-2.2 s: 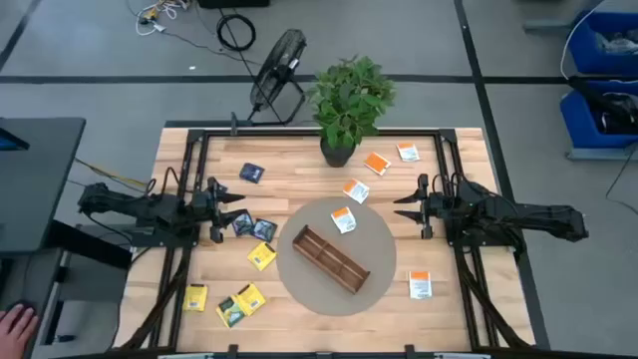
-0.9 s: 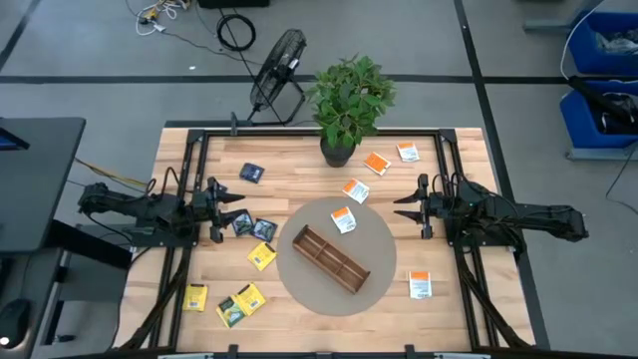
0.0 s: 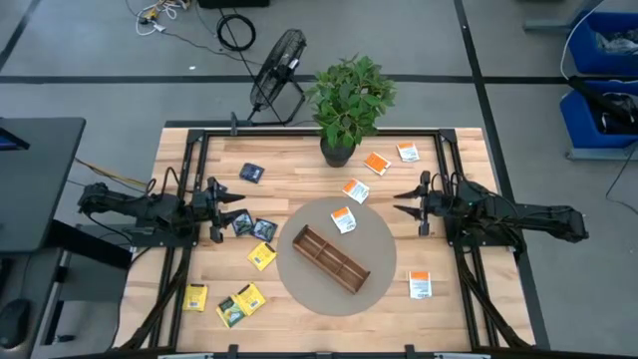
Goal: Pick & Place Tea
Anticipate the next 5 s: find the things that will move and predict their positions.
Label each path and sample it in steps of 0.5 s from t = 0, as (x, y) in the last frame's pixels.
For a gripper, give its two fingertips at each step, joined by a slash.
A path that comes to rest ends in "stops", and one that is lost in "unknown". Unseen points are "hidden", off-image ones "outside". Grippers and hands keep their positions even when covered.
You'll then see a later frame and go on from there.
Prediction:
robot's right gripper: (393, 205)/(393, 197) (393, 209)/(393, 201) (397, 182)/(399, 179) (398, 182)/(400, 175) (406, 166)/(410, 162) (395, 191)/(397, 184) (394, 217)/(393, 205) (380, 227)/(380, 212) (383, 259)/(384, 245) (413, 299)/(418, 287) (411, 298)/(416, 286)

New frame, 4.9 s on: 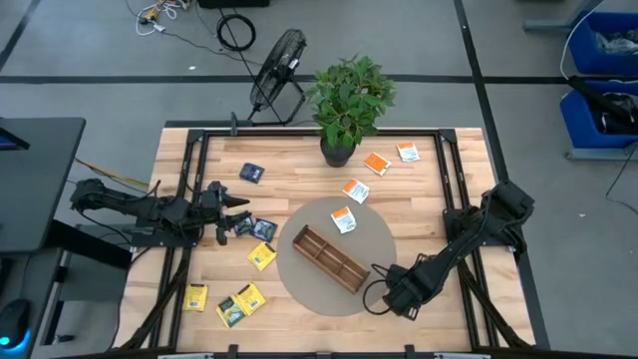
orange and white tea packet: hidden hidden hidden hidden (357, 251) (344, 244) (337, 242) (334, 240) (330, 238) (329, 239) (322, 232)
robot's left gripper: (250, 202)/(252, 214) (250, 202)/(252, 214) (251, 209)/(251, 222) (252, 209)/(252, 223) (256, 207)/(257, 222) (268, 203)/(268, 218) (299, 217)/(296, 231) (321, 223)/(317, 237) (330, 233)/(325, 245) (327, 238)/(327, 239) (317, 227)/(316, 228)
robot's right gripper: (412, 297)/(417, 285) (410, 299)/(414, 288) (411, 295)/(411, 294) (381, 277)/(381, 277) (354, 257)/(354, 257) (340, 249)/(340, 249) (341, 249)/(341, 249) (339, 248)/(339, 248) (337, 243)/(337, 243) (337, 244)/(336, 243) (349, 237)/(348, 229)

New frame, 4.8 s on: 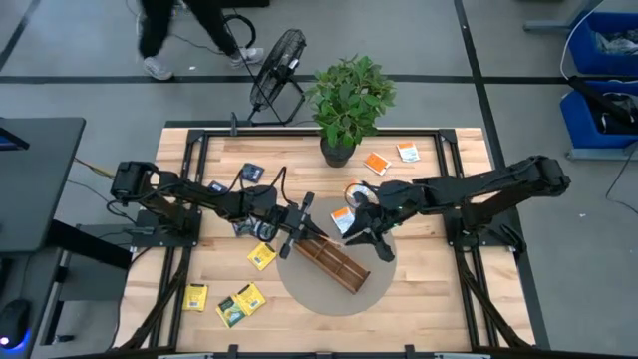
orange and white tea packet: (330, 239) (310, 220) (309, 225) (307, 228) (307, 228) (315, 230) (334, 235) (350, 242) (353, 254) (355, 263) (353, 265)
robot's left gripper: (327, 238)/(327, 239) (304, 220)/(304, 221) (302, 226)/(302, 227) (302, 226)/(302, 227) (302, 225)/(302, 226) (303, 225)/(302, 226) (306, 223)/(302, 235) (299, 212)/(296, 224) (292, 208)/(289, 221) stops
robot's right gripper: (345, 245)/(343, 238) (336, 242)/(336, 235) (329, 234)/(330, 226) (326, 236)/(327, 224) (320, 240)/(320, 224) (320, 234)/(320, 233) (343, 228)/(343, 228) (359, 245)/(359, 245) (361, 256)/(361, 256) (361, 262)/(361, 262) (359, 264)/(359, 264)

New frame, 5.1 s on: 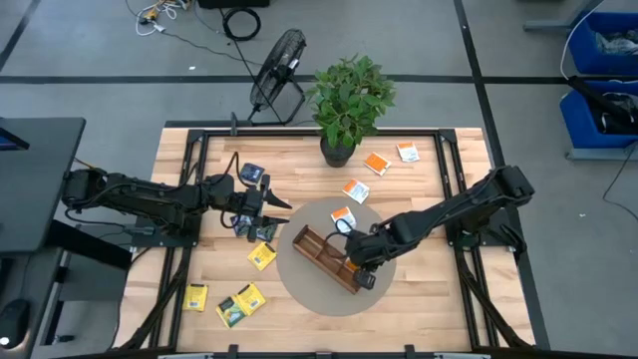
robot's right gripper: (359, 264)/(359, 264) (357, 266)/(358, 264) (359, 265)/(363, 255) (368, 241)/(373, 231) (364, 224)/(368, 213) (367, 213)/(369, 203) (370, 202)/(371, 191) (368, 197)/(366, 187) (367, 201)/(365, 191) (365, 197)/(365, 197) (365, 202)/(365, 202)

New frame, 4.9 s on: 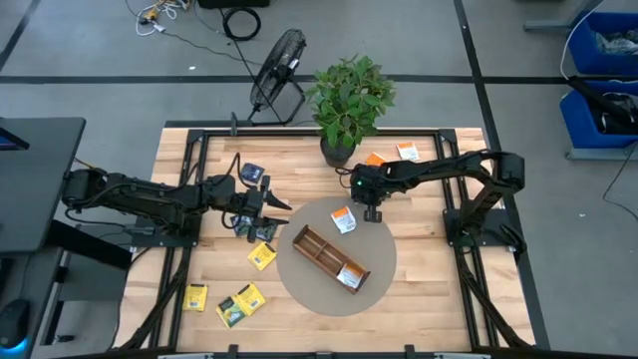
robot's right gripper: (364, 200)/(364, 200) (366, 210)/(366, 210) (366, 221)/(366, 221) (363, 247)/(363, 247) (358, 273)/(358, 273) (354, 279)/(354, 279) (354, 282)/(354, 282) (351, 279)/(351, 278) (347, 279)/(350, 276) (342, 273)/(348, 265) (354, 231)/(357, 221)

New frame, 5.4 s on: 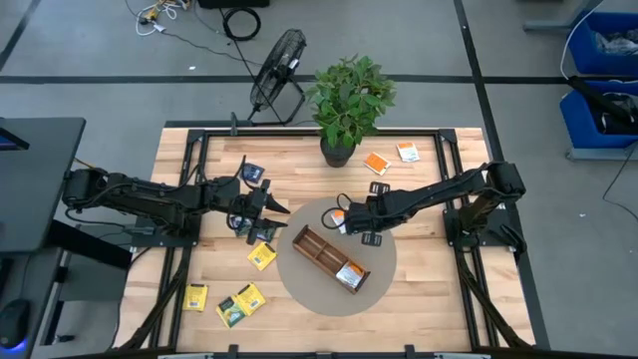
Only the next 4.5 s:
robot's right gripper: (368, 216)/(370, 206) (373, 205)/(375, 196) (370, 199)/(374, 191) (379, 187)/(384, 180) (385, 180)/(391, 174) (380, 182)/(388, 170) (377, 181)/(387, 167) stops

